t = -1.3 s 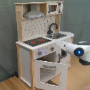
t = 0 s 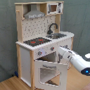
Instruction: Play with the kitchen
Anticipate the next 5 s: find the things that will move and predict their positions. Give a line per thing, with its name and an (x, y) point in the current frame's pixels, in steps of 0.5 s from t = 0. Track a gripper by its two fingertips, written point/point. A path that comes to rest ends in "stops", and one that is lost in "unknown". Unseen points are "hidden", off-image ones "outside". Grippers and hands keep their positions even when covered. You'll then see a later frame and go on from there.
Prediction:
gripper: (61, 47)/(67, 49) (59, 48)/(65, 50) (57, 47)/(63, 48) (57, 44)/(62, 44) (57, 40)/(62, 40) (58, 37)/(63, 37) (58, 36)/(63, 35) (59, 32)/(64, 31) (58, 27)/(63, 27) (58, 22)/(63, 23) (59, 18)/(65, 18)

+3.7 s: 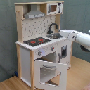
gripper: (59, 30)/(64, 30) (58, 25)/(63, 26) (58, 21)/(64, 21) (60, 17)/(65, 17) (61, 14)/(66, 14) (60, 11)/(65, 11) (58, 11)/(63, 10) (57, 11)/(62, 11) (56, 11)/(60, 10) (54, 11)/(58, 11) (51, 12)/(56, 12)

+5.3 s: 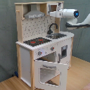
white toy microwave door: (54, 8) (54, 8) (55, 8) (55, 9) (56, 9) (57, 9) (57, 9) stops
gripper: (50, 13)/(55, 12) (48, 12)/(53, 11) (47, 11)/(52, 11) (51, 11)/(51, 11) (52, 11)/(52, 11) (54, 11)/(54, 11) (56, 11)/(56, 11) (57, 10)/(57, 10) (55, 10)/(59, 9) (57, 5)/(60, 4) (56, 1)/(60, 1)

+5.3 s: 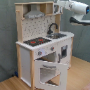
gripper: (54, 0)/(58, 1) outside/(55, 0) outside outside outside/(52, 1) outside/(51, 2) (46, 1)/(50, 4) (46, 2)/(50, 6) (46, 2)/(50, 7) (46, 2)/(50, 7) (46, 2)/(49, 8)

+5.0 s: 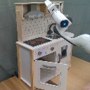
white toy microwave door: (58, 9) (58, 9) (58, 9) (58, 9) (58, 9) (58, 9) (58, 9) (58, 9) (59, 9) (59, 9) hidden
gripper: (46, 2)/(49, 8) (46, 2)/(49, 9) (46, 2)/(48, 9) (46, 2)/(47, 10) (47, 2)/(48, 11) (49, 5)/(49, 9) (51, 8)/(51, 8) (52, 10)/(52, 10) (57, 9)/(57, 9) (59, 10)/(59, 10) (62, 12)/(62, 12)

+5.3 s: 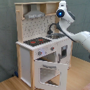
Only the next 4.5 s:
gripper: (64, 10)/(64, 10) (65, 10)/(65, 10) (65, 9)/(65, 10) (64, 6)/(63, 14) (61, 6)/(60, 15) (59, 8)/(60, 16) (56, 12)/(58, 20) (54, 17)/(57, 24) (51, 23)/(56, 29) (51, 30)/(56, 34)

